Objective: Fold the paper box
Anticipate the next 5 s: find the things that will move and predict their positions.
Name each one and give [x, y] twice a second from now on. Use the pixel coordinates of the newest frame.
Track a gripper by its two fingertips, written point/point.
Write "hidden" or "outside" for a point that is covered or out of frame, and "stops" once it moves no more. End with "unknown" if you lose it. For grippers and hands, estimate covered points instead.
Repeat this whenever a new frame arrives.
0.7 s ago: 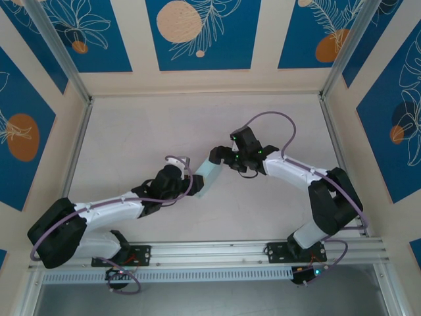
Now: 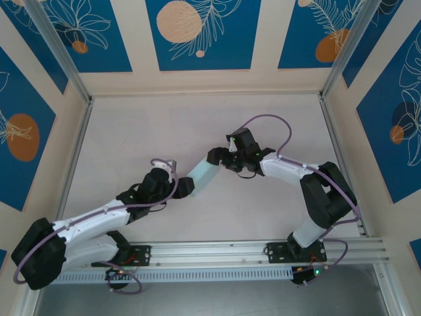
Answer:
robot's left gripper: [181, 183]/[192, 181] [181, 184]/[189, 180] [179, 191]/[184, 188] [174, 189]/[182, 184] [178, 187]/[188, 181] [181, 185]/[189, 181] [182, 186]/[187, 183] [190, 188]/[196, 188] [194, 190]/[200, 191] [169, 173]/[178, 171] [154, 175]/[166, 170]
robot's right gripper: [210, 159]/[223, 163] [209, 158]/[223, 163] [208, 158]/[221, 162] [207, 157]/[220, 162] [207, 157]/[220, 161] [208, 157]/[220, 161] [208, 157]/[220, 161] [216, 159]/[222, 163] [231, 178]/[238, 182] [225, 181]/[227, 182] [217, 199]/[217, 199]

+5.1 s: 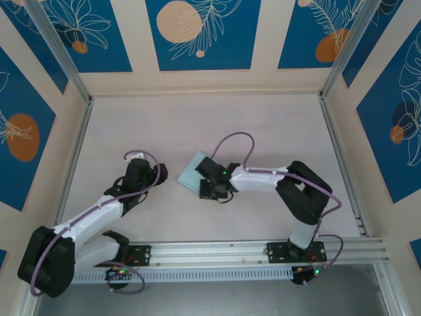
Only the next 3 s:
light blue paper box: [197, 172] [194, 164] [193, 161] stops
robot's left gripper: [146, 173]/[162, 168] [124, 168]/[147, 160] [112, 162]/[137, 159] [119, 160]/[143, 160] [127, 146]/[150, 148] stops
robot's right gripper: [206, 195]/[207, 195] [178, 169]/[178, 169] [247, 147]/[269, 151] [269, 153]/[291, 156] [267, 150]/[289, 150] [267, 150]/[287, 150] [265, 146]/[285, 145]

